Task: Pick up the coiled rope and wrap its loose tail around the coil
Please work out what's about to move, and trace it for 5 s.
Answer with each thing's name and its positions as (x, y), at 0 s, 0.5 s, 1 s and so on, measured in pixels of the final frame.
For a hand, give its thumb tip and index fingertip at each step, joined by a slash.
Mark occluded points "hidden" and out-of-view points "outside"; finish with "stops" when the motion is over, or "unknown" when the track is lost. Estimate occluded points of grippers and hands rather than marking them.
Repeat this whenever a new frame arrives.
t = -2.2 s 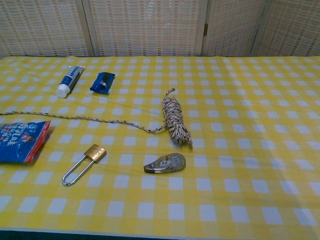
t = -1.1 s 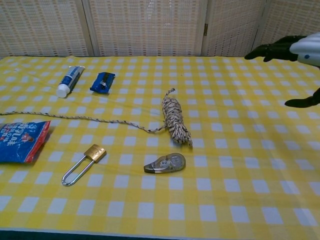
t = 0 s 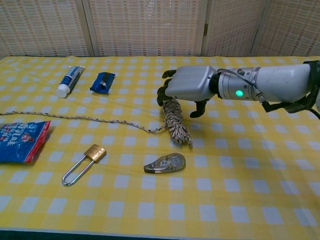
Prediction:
coiled speckled rope: (174, 120) (175, 121) (170, 123) (166, 124) (173, 121) (190, 108) (224, 91) (242, 80) (246, 77) stops
left robot hand: outside outside outside outside outside outside outside (53, 101)/(66, 79) (58, 107)/(67, 91) (65, 113)/(69, 106) (63, 114)/(66, 109)
right robot hand: (191, 116)/(161, 105) (185, 119)/(165, 112) (179, 119)/(160, 114) (175, 121)/(156, 116) (181, 121)/(166, 114) (197, 111)/(186, 102) (230, 97)/(224, 84) (247, 88)/(244, 72) (250, 86)/(248, 70) stops

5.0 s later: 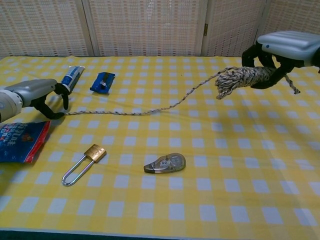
coiled speckled rope: (246, 77) (246, 78) (238, 74) (221, 74) (181, 89) (155, 82) (179, 42) (212, 15) (235, 4) (233, 12) (198, 47)
left robot hand: (63, 114)/(66, 109) (63, 116)/(64, 112) (66, 98)/(66, 94) (75, 67)/(76, 63) (111, 16)/(111, 12) (148, 11)/(148, 7) (121, 31)/(122, 26) (90, 57)/(91, 52) (73, 75)/(74, 71) (70, 69)/(71, 66) (99, 50)/(100, 47)
right robot hand: (251, 86)/(249, 70) (251, 87)/(249, 70) (242, 85)/(240, 66) (226, 87)/(224, 65) (189, 103)/(188, 78) (161, 98)/(166, 73) (173, 52)/(188, 30) (202, 18)/(220, 4) (228, 5)/(243, 0) (224, 21)/(242, 6) (190, 66)/(205, 31)

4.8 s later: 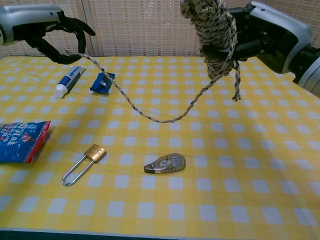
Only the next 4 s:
coiled speckled rope: (214, 31) (174, 71) (155, 79) (162, 61) (192, 33) (189, 17) (151, 21) (165, 18) (178, 19)
left robot hand: (81, 56)/(82, 53) (126, 42)/(127, 39) (166, 37)/(167, 34) (169, 34)/(170, 31) (117, 42)/(118, 38) (80, 62)/(81, 59) (70, 69)/(70, 65) (64, 74)/(67, 66) (59, 82)/(72, 55)
right robot hand: (202, 49)/(222, 14) (172, 90)/(179, 56) (153, 96)/(165, 68) (152, 73)/(172, 56) (179, 43)/(202, 36) (177, 25)/(199, 11) (138, 35)/(161, 9) (151, 28)/(175, 4) (166, 28)/(187, 2)

